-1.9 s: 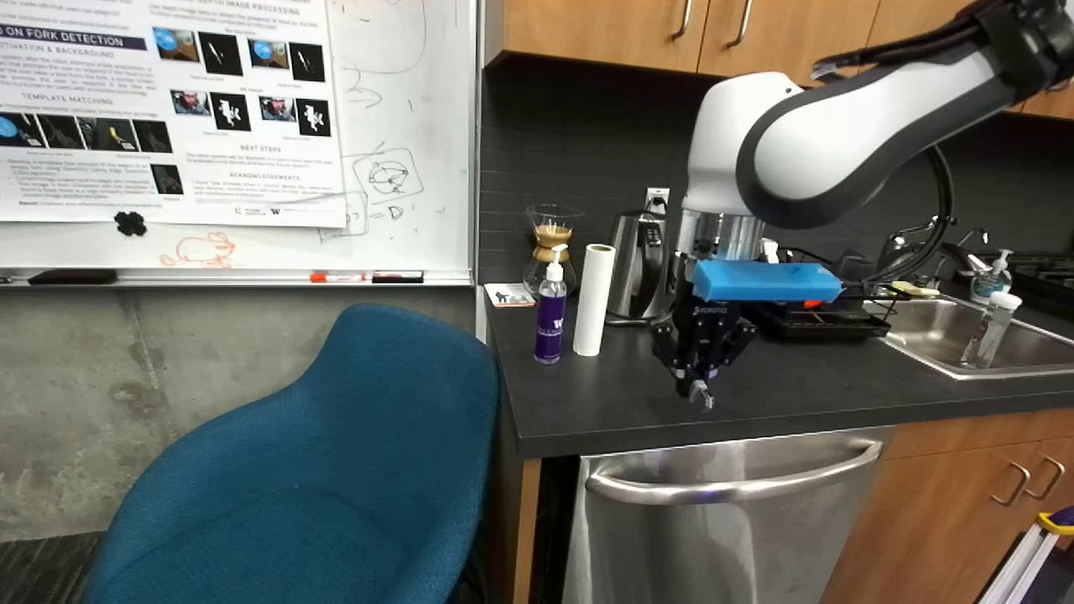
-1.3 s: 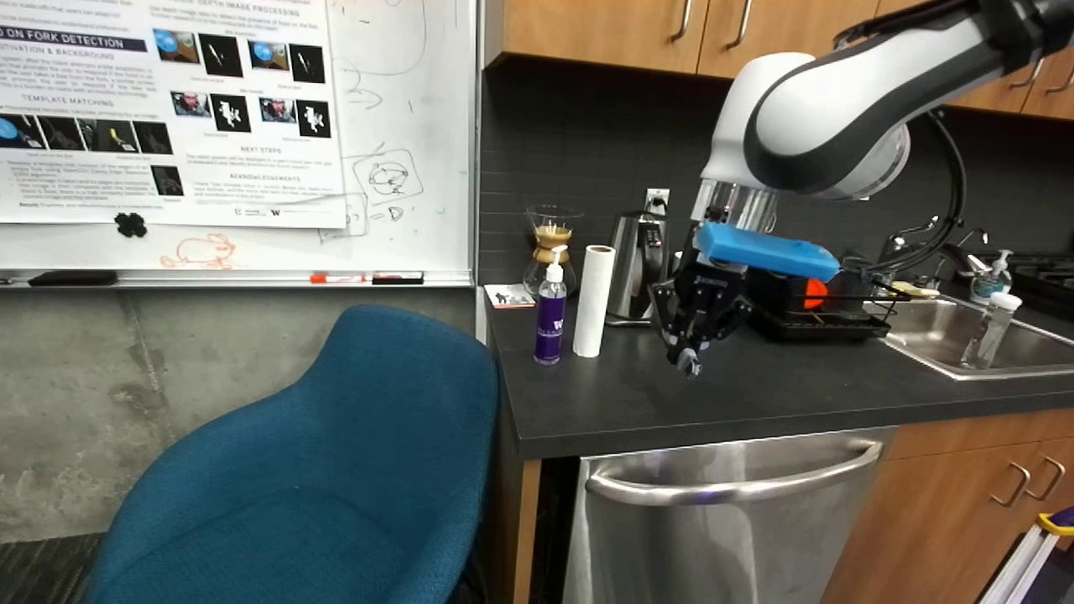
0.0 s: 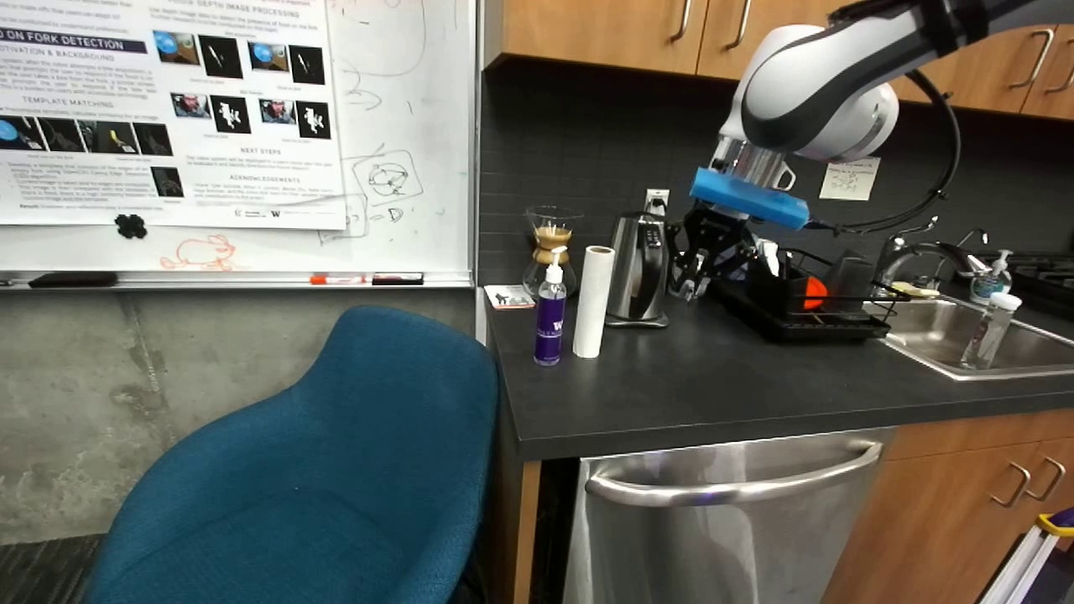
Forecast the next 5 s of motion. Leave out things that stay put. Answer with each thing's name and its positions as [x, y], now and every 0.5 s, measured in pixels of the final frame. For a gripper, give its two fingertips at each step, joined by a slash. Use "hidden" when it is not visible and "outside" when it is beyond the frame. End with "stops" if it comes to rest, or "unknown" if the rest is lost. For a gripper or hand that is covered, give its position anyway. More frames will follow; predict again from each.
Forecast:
black and grey kitchen utensil: [688, 289] [699, 285] [706, 284] [711, 284] [712, 285] [725, 274] [740, 263] [750, 251] [750, 240] [752, 243] [755, 253]
gripper: [688, 296]/[677, 293] [703, 288]/[693, 285] [711, 288]/[702, 284] [714, 287]/[704, 284] [714, 290]/[704, 286] [728, 281]/[719, 276] [736, 265]/[728, 259] [736, 246]/[729, 240] [735, 231]/[729, 225] [742, 231]/[735, 226] [757, 242]/[751, 237]

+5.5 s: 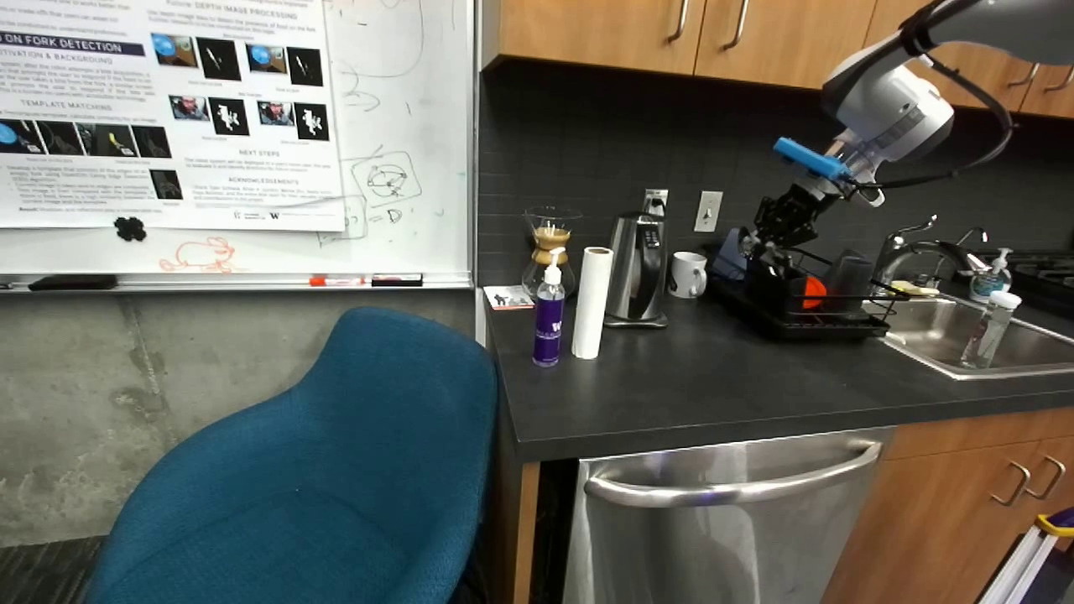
black and grey kitchen utensil: [759, 265] [751, 286] [744, 308] [736, 340] [733, 351] stops
gripper: [753, 257]/[748, 252] [755, 254]/[750, 250] [758, 259]/[747, 248] [765, 261]/[741, 239] [760, 260]/[726, 232] [768, 261]/[725, 236] [778, 278]/[732, 264] [770, 288]/[733, 287] [755, 289]/[727, 299] [767, 304]/[743, 318] [773, 323]/[751, 339]

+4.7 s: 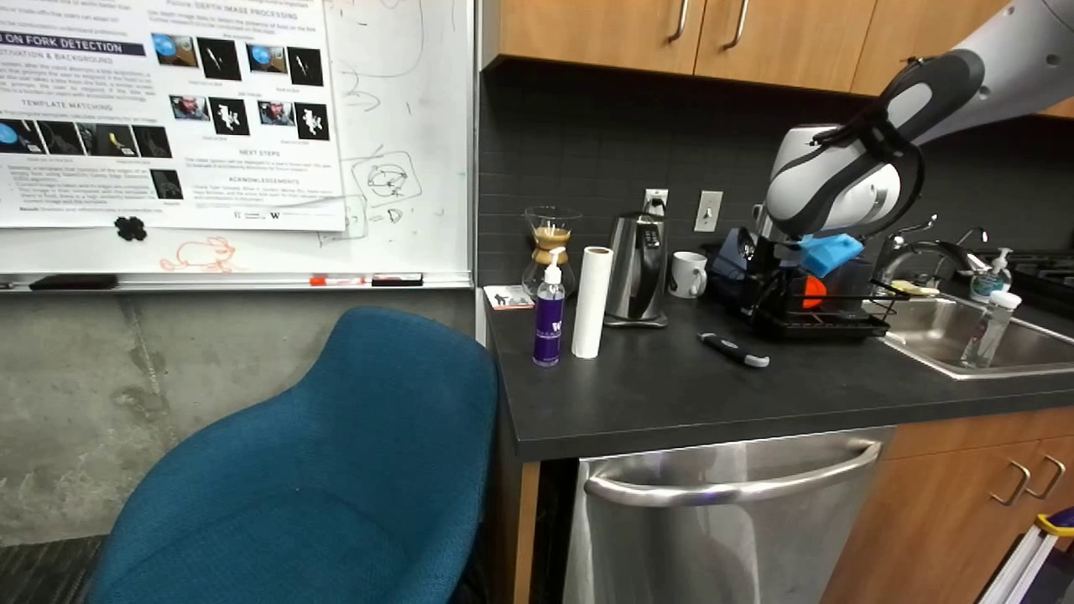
black and grey kitchen utensil: [733, 351] [733, 351] [733, 351] [733, 351] [733, 351] [733, 351] [733, 351] [733, 342] [736, 318] [748, 293] [761, 268]
gripper: [769, 310]/[746, 324] [776, 329]/[754, 345] [780, 342]/[758, 359] [782, 358]/[761, 375] [770, 365]/[750, 379] [760, 352]/[740, 366] [754, 360]/[745, 367] [751, 358]/[740, 363] [754, 329]/[742, 333] [765, 311]/[753, 314] [777, 282]/[763, 284]

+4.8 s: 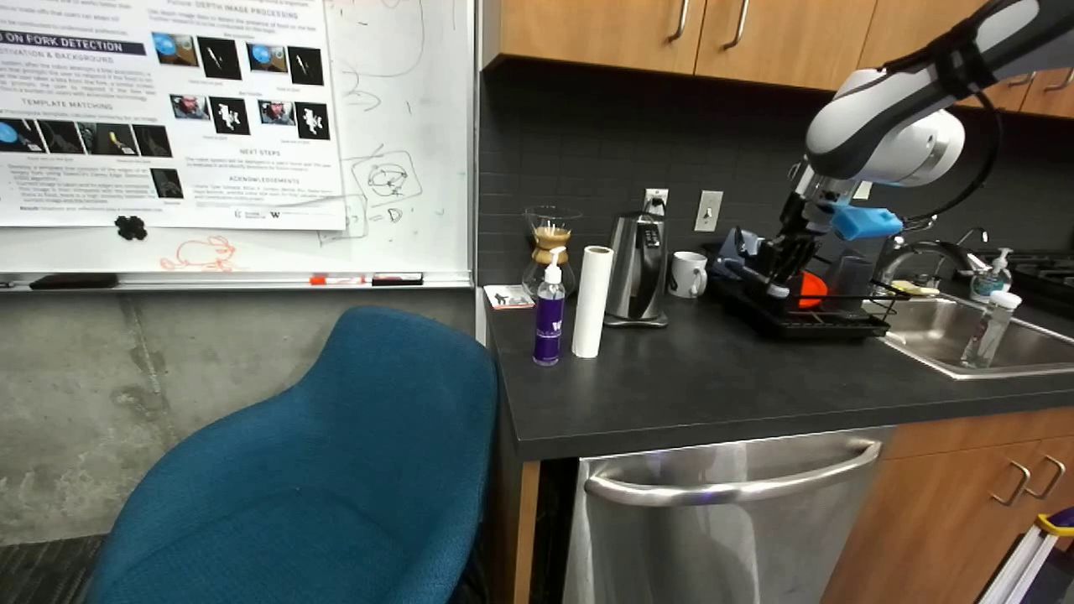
black and grey kitchen utensil: [755, 277] [770, 259] [787, 251] [798, 246] [785, 257] [775, 259] [774, 247] [783, 245] [782, 239] [778, 231] [775, 228]
gripper: [772, 293]/[759, 296] [785, 271]/[769, 273] [804, 262]/[785, 265] [819, 255]/[798, 259] [811, 275]/[790, 277] [788, 274]/[767, 269] [778, 252]/[758, 242] [787, 254]/[768, 241] [773, 241]/[757, 224] [764, 228]/[751, 211] [767, 224]/[754, 208]

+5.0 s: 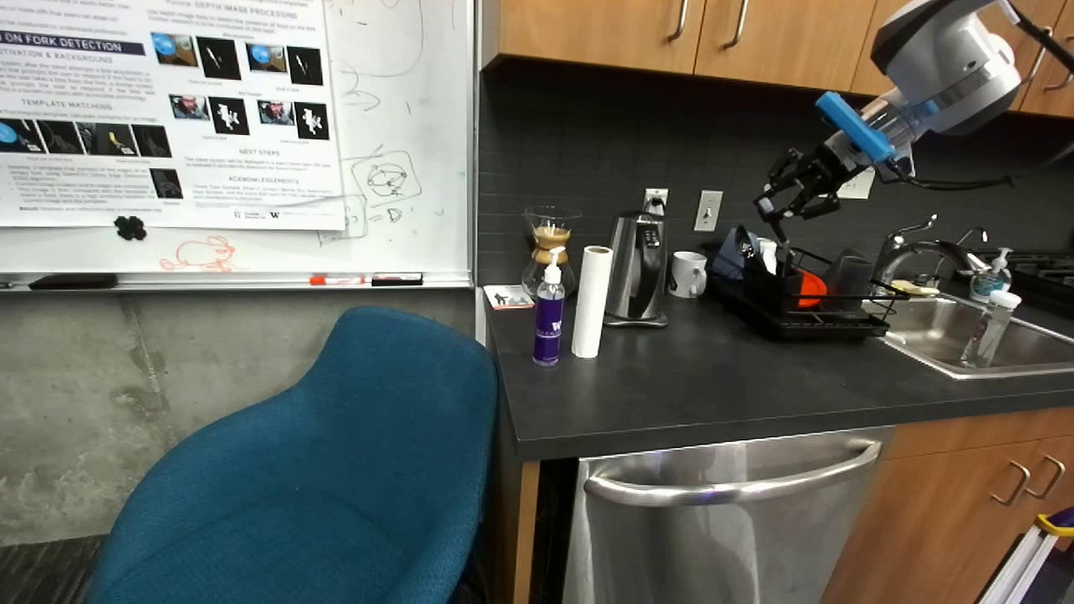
black and grey kitchen utensil: [775, 228] [774, 241] [773, 250] [775, 253] stops
gripper: [767, 224]/[754, 208] [764, 240]/[754, 225] [763, 247]/[755, 233] [764, 250]/[758, 237] [770, 253]/[763, 235] [781, 256]/[770, 228] [784, 257]/[773, 229] [782, 260]/[771, 232] [789, 243]/[776, 213] [810, 229]/[788, 197] [847, 222]/[811, 192]

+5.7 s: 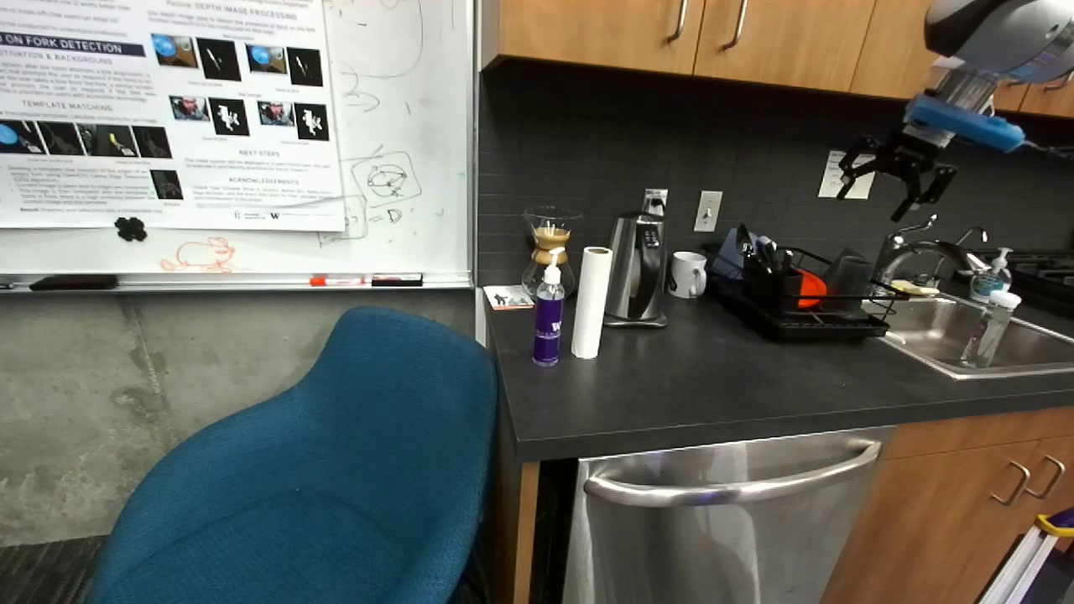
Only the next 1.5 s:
gripper: [890, 222]/[840, 202] [906, 230]/[858, 217] [915, 256]/[872, 251] [930, 292]/[894, 293]

